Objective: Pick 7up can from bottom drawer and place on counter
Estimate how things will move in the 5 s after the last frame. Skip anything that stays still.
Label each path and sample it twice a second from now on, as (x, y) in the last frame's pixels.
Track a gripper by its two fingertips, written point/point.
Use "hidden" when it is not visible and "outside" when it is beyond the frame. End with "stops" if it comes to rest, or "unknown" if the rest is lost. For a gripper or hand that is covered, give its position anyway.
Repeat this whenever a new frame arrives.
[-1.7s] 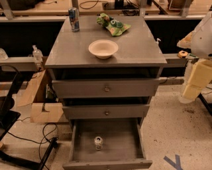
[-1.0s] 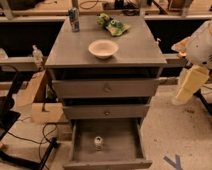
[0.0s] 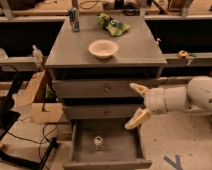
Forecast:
robot gripper: (130, 85)/(126, 127) (126, 83)/(119, 122) (125, 82)/(116, 121) (117, 95)/(111, 130) (114, 109)/(109, 142) (113, 120)/(109, 150) (110, 123)/(107, 152) (108, 127)/(104, 155) (105, 130)/(102, 156) (102, 132)/(99, 155) (98, 134)/(95, 150)

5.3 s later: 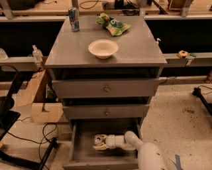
silver 7up can: (99, 143) (104, 140) (113, 134) (120, 130) (127, 127) (131, 125) (134, 111) (138, 85) (141, 64) (144, 41) (153, 17)
robot gripper: (95, 136)/(93, 147) (100, 133)/(99, 143) (109, 126)/(107, 137) (117, 120)/(114, 132) (123, 116)/(120, 129) (127, 113)/(124, 127) (131, 99)/(127, 112) (135, 74)/(131, 84) (138, 53)/(134, 60) (141, 32)/(137, 38) (149, 7)/(145, 14)

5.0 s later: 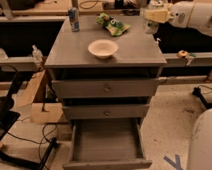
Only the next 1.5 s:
silver 7up can: (153, 17) (155, 23) (149, 39) (148, 39)
robot gripper: (149, 7)/(145, 14) (151, 14)/(147, 20) (146, 30)/(142, 36) (145, 30)/(141, 37)

